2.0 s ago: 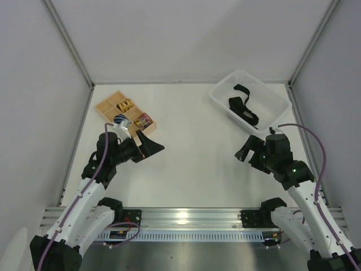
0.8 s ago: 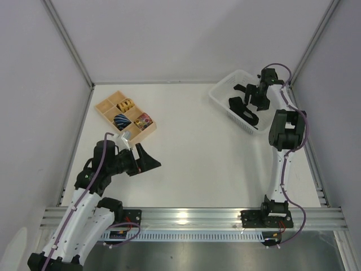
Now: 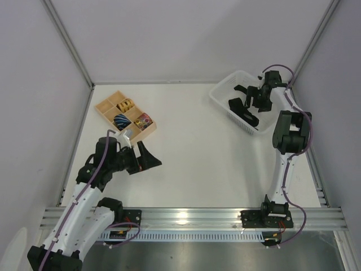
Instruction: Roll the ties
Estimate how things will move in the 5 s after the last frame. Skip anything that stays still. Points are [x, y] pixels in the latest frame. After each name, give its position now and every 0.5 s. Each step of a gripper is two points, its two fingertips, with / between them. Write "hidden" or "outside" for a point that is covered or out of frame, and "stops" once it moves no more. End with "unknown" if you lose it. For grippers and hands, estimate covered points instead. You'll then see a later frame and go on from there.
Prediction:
black tie: [243, 107] [243, 107] [244, 106] [245, 103] [252, 57] [185, 105] [169, 158] [159, 196] stops
robot's left gripper: [148, 167]/[160, 162] [149, 164]/[161, 160] [148, 164]/[159, 159] [146, 163]/[158, 157] [143, 155]/[156, 149] [120, 136]/[135, 133] [108, 141]/[123, 138] [136, 160]/[151, 153] [152, 196]/[164, 184] [154, 196]/[163, 183] [152, 195]/[160, 184]
robot's right gripper: [244, 109]/[258, 112] [241, 112]/[253, 114] [249, 111]/[250, 111] [252, 95]/[252, 95] [254, 38]/[254, 38] [194, 80]/[194, 80] [165, 169]/[180, 167] [190, 178]/[205, 180] [202, 166]/[214, 173] [198, 168]/[209, 174] [197, 170]/[208, 175]

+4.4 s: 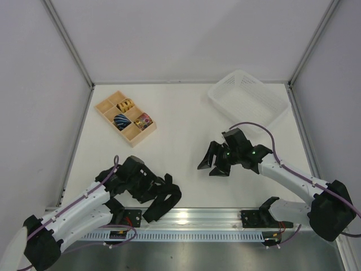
black tie: [159, 196] [159, 196] [159, 196] [160, 187] [161, 167] [162, 157] [162, 151] [164, 145] [167, 137] [169, 155] [156, 175]
robot's left gripper: [154, 197]/[163, 183] [152, 195]/[160, 184] [152, 196]/[160, 184] [152, 189]/[155, 184] [155, 149]/[155, 149] [155, 131]/[155, 131] [157, 130]/[157, 130] [157, 132]/[157, 132] [158, 123]/[158, 123] [158, 149]/[158, 149] [139, 183]/[153, 174]
robot's right gripper: [198, 168]/[209, 174] [197, 170]/[208, 175] [197, 169]/[208, 174] [196, 168]/[207, 173] [186, 170]/[199, 172] [165, 162]/[180, 156] [181, 151]/[181, 151] [187, 148]/[199, 152] [179, 144]/[189, 158] [206, 138]/[217, 147] [188, 152]/[199, 158]

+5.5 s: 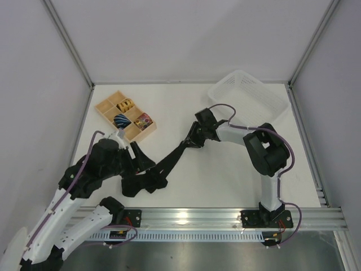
black tie: [153, 175] [152, 174] [152, 174] [152, 173] [158, 160] [170, 136] [174, 135] [183, 132] [202, 124] [221, 116] [211, 149]
robot's left gripper: [142, 169]/[155, 163] [162, 142]/[179, 142] [165, 134]/[180, 135] [169, 138]/[176, 139] [173, 123]/[173, 123] [173, 82]/[173, 82] [177, 74]/[177, 74] [179, 77]/[179, 77] [181, 77]/[181, 77] [166, 85]/[179, 82] [137, 103]/[150, 102]
robot's right gripper: [183, 143]/[188, 146] [189, 126]/[203, 132] [230, 141]/[243, 150] [230, 144]/[243, 154] [226, 142]/[239, 152] [212, 135]/[225, 138] [180, 118]/[195, 109] [166, 120]/[183, 110] [177, 110]/[179, 110] [217, 83]/[217, 83] [219, 123]/[219, 123]

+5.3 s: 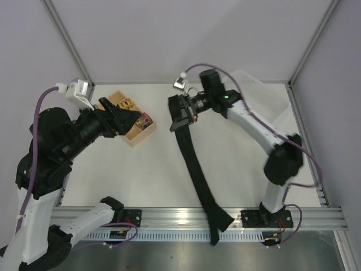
black tie: [199, 177] [186, 191] [186, 188] [186, 187] [186, 188] [193, 184] [209, 171] [224, 165] stops
robot's left gripper: [125, 112]/[140, 111] [126, 133]/[143, 129] [151, 136]/[167, 132] [156, 128]/[168, 125] [144, 133]/[157, 129] [140, 137]/[153, 134] [138, 135]/[151, 133] [150, 138]/[163, 136] [145, 136]/[158, 133] [139, 141]/[153, 138] [140, 142]/[153, 139]
robot's right gripper: [170, 130]/[170, 130] [168, 147]/[179, 148] [202, 133]/[217, 134] [181, 180]/[196, 176] [178, 182]/[188, 179] [181, 182]/[181, 182] [212, 164]/[213, 164] [217, 146]/[233, 141] [185, 118]/[199, 109] [181, 116]/[192, 111] [188, 120]/[191, 119]

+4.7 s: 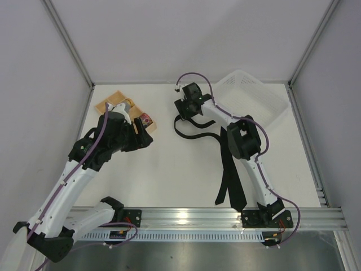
black tie: [225, 167] [224, 166] [210, 168] [207, 179] [207, 179] [207, 179] [205, 178] [201, 177] [202, 175] [211, 167] [221, 167]
robot's left gripper: [137, 142]/[151, 139] [144, 137]/[158, 135] [148, 136]/[161, 144] [157, 156]/[164, 168] [154, 154]/[163, 166] [163, 162]/[164, 165] [156, 155]/[156, 155] [139, 155]/[139, 155] [136, 156]/[136, 156] [137, 156]/[137, 156] [139, 166]/[139, 166]
robot's right gripper: [183, 119]/[191, 115] [183, 123]/[184, 123] [166, 137]/[166, 137] [165, 161]/[165, 161] [164, 165]/[164, 165] [165, 165]/[165, 165] [171, 157]/[173, 154] [229, 175]/[230, 176] [232, 174]/[239, 180] [254, 161]/[259, 170] [277, 154]/[286, 161]

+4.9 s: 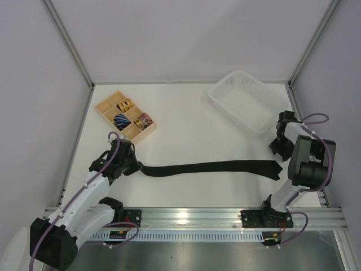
robot's left gripper: [140, 166]/[140, 166] [125, 173]/[141, 162] [144, 158]/[145, 158] [151, 159]/[151, 159] [151, 159]/[151, 159] [150, 160]/[150, 160] [150, 160]/[150, 160] [148, 160]/[149, 159] [148, 159]/[148, 159] [146, 168]/[146, 168] [140, 169]/[140, 169]
robot's right gripper: [276, 154]/[285, 161] [260, 144]/[271, 149] [264, 164]/[271, 171] [265, 173]/[268, 177] [268, 176]/[268, 176] [275, 163]/[275, 163] [273, 165]/[273, 165] [271, 160]/[278, 167] [227, 142]/[235, 145] [204, 151]/[210, 153] [195, 159]/[200, 160]

